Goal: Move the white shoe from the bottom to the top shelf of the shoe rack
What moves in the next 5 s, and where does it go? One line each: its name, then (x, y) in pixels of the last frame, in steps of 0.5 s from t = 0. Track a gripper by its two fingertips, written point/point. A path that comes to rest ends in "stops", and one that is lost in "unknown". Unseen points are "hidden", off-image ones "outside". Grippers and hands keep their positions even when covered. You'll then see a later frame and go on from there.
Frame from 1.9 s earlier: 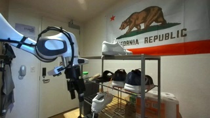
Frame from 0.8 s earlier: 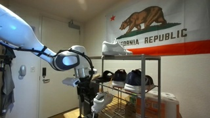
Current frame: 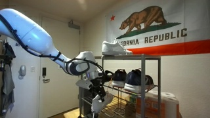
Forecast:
white sneaker: (102, 102) (102, 102) (102, 102) (102, 102) (101, 102) (98, 103) (83, 103) (69, 96) (60, 81) (65, 66) (71, 55)
gripper: (103, 101)/(95, 98) (105, 101)/(97, 98) (104, 105)/(96, 102) (104, 107)/(98, 104) (101, 106)/(100, 106) (97, 107)/(96, 106) (82, 104)/(81, 104) (67, 98)/(66, 97) (60, 78)/(59, 78) (61, 59)/(61, 59) (72, 45)/(71, 45)

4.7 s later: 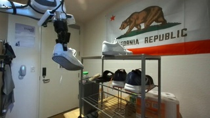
white sneaker: (67, 58) (74, 52) (81, 45) (84, 39) (92, 35) (103, 39) (106, 42) (105, 43) (103, 45) (105, 46) (107, 48)
gripper: (66, 51)/(65, 52) (78, 41)/(77, 41) (85, 36)/(85, 36) (86, 28)/(85, 29) (92, 26)/(91, 26) (102, 31)/(102, 32) (104, 36)/(104, 37) (103, 38)/(103, 38) (99, 41)/(99, 41) (102, 46)/(102, 46) (106, 47)/(106, 47)

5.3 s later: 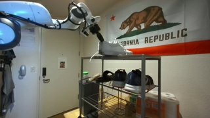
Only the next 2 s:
gripper: (106, 46)/(106, 46) (102, 40)/(102, 41) (89, 37)/(90, 40) (72, 43)/(72, 47) (78, 54)/(73, 57)

